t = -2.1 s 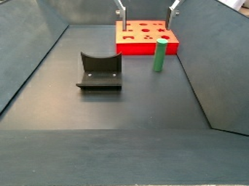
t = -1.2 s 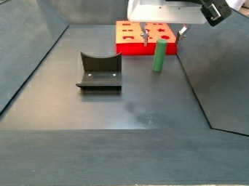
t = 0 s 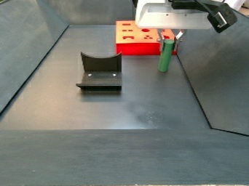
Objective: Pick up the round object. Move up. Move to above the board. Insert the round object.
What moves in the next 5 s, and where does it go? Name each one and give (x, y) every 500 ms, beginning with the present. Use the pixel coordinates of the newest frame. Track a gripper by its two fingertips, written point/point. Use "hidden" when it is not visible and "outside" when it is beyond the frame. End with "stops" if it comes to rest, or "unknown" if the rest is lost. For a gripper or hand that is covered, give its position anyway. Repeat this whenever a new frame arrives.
green cylinder peg: (166, 56) (166, 53) (168, 43) (181, 30) (197, 15) hidden hidden hidden hidden hidden (133, 0)
gripper: (161, 50)/(173, 50) (161, 47)/(173, 47) (162, 37)/(174, 38) (173, 23)/(186, 24) (197, 2)/(211, 4) outside outside outside outside outside outside

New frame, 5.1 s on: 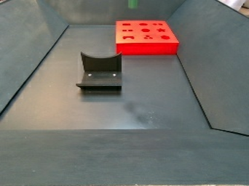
green cylinder peg: (133, 0) (134, 6) (137, 9) (140, 11) (142, 13) (143, 15) (144, 16) (145, 16) (145, 17) (146, 20) (146, 25)
gripper: outside outside (133, 2)/(142, 1) (134, 4)/(144, 4) (136, 7)/(146, 6) (138, 9)/(148, 8) (139, 10)/(149, 9) (139, 10)/(149, 9) (140, 10)/(149, 9) (140, 14)/(150, 14) (141, 19)/(151, 19)

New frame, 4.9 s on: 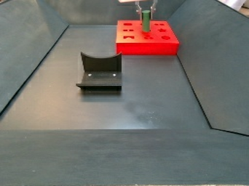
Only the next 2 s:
green cylinder peg: (146, 24) (146, 26) (146, 28) (147, 29) (147, 30)
gripper: (141, 19)/(151, 18) (142, 21)/(151, 21) (142, 21)/(151, 21) (143, 25)/(152, 24) (143, 25)/(152, 24)

